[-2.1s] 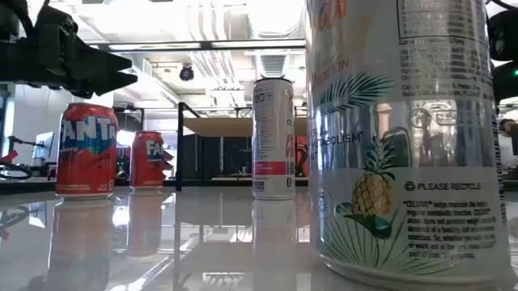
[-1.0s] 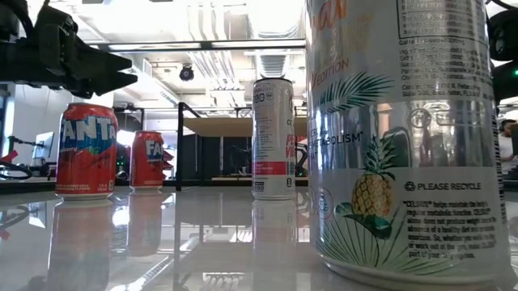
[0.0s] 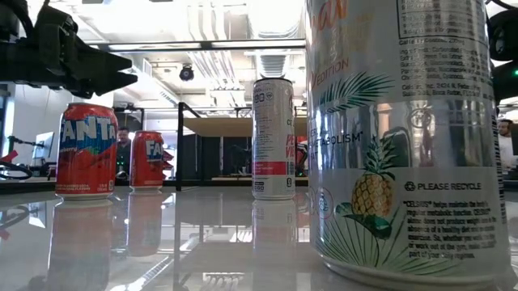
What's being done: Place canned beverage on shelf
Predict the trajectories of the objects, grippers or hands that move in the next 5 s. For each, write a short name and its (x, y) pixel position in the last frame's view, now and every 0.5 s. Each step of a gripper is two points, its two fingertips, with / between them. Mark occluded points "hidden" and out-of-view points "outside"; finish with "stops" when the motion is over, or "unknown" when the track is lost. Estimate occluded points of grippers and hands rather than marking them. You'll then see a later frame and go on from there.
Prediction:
robot's right gripper: (415, 107)/(440, 123) (414, 106)/(440, 122) (404, 96)/(424, 116) (402, 59)/(420, 78) (398, 81)/(429, 90) (390, 90)/(426, 93) (379, 111)/(415, 112) (372, 119)/(403, 123) (377, 130)/(406, 131) (383, 131)/(402, 131) (391, 122)/(412, 121)

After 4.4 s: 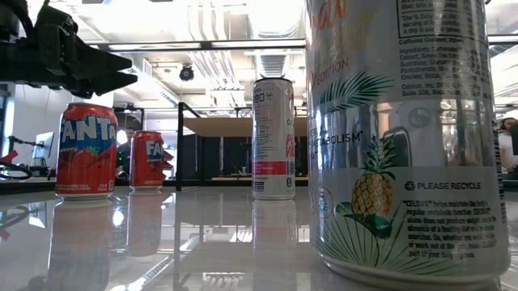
slim silver-white beverage can: hidden hidden hidden hidden hidden (291, 137) (280, 145) stops
robot's right gripper: (381, 131)/(404, 132) (385, 126)/(406, 126) (405, 99)/(432, 98) (373, 95)/(402, 97) (310, 96)/(339, 100) (270, 103)/(298, 109) (259, 111)/(287, 117) (261, 103)/(299, 112) (312, 55)/(358, 62) (413, 80)/(481, 71) (432, 119)/(501, 117)

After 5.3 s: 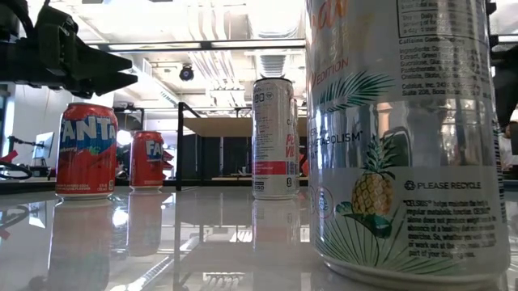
white Celsius Peach Vibe can: (274, 139) (274, 139) (274, 139) (274, 139) (271, 139) (270, 139) (270, 139) (270, 139) (267, 139) (267, 139) (284, 136)
robot's right gripper: (432, 133)/(499, 135) (421, 129)/(463, 134) (357, 127)/(391, 132) (310, 129)/(342, 133) (300, 130)/(333, 135) (302, 127)/(345, 132) (291, 67)/(329, 84) (259, 66)/(285, 85) (249, 92)/(273, 105) (246, 92)/(274, 105) (270, 98)/(303, 105)

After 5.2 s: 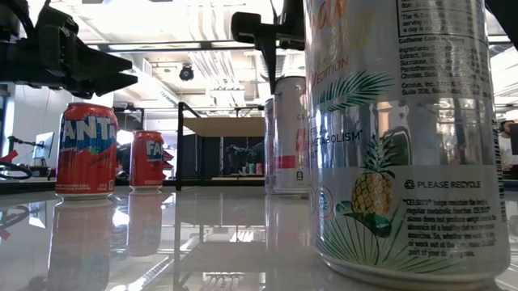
white Celsius Peach Vibe can: (294, 135) (296, 137) (291, 138) (288, 138) (286, 139) (283, 139) (279, 139) (278, 139) (285, 139) (289, 139) (290, 139)
robot's right gripper: (272, 96)/(306, 102) (274, 99)/(309, 104) (268, 98)/(307, 105) (265, 90)/(307, 98) (267, 84)/(301, 96) (267, 81)/(286, 93) (266, 84)/(286, 93) (258, 87)/(279, 96) (267, 99)/(285, 104) (279, 94)/(295, 97) (272, 93)/(288, 97)

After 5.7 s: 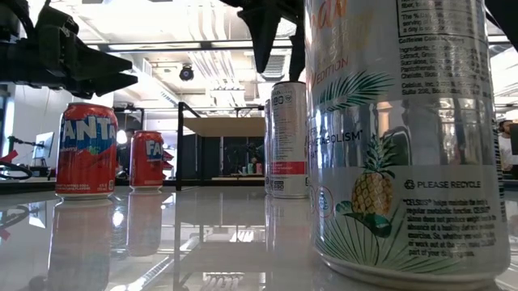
robot's right gripper: (258, 73)/(287, 84) (265, 73)/(296, 85) (267, 86)/(290, 94) (264, 96)/(289, 102) (265, 75)/(290, 82) (274, 103)/(299, 105) (272, 118)/(298, 120) (269, 122)/(290, 124) (265, 121)/(298, 124) (271, 121)/(308, 123) (267, 120)/(310, 123)

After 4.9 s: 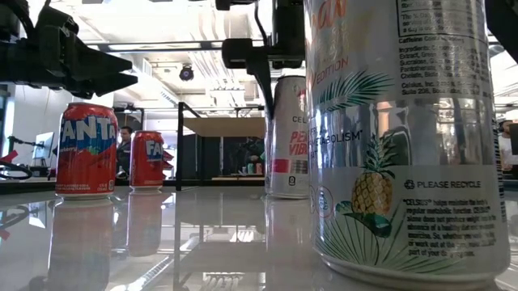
robot's right gripper: (269, 120)/(310, 123) (263, 119)/(308, 123) (252, 117)/(311, 123) (257, 82)/(317, 95) (322, 50)/(385, 60) (479, 39)/outside outside outside outside outside outside

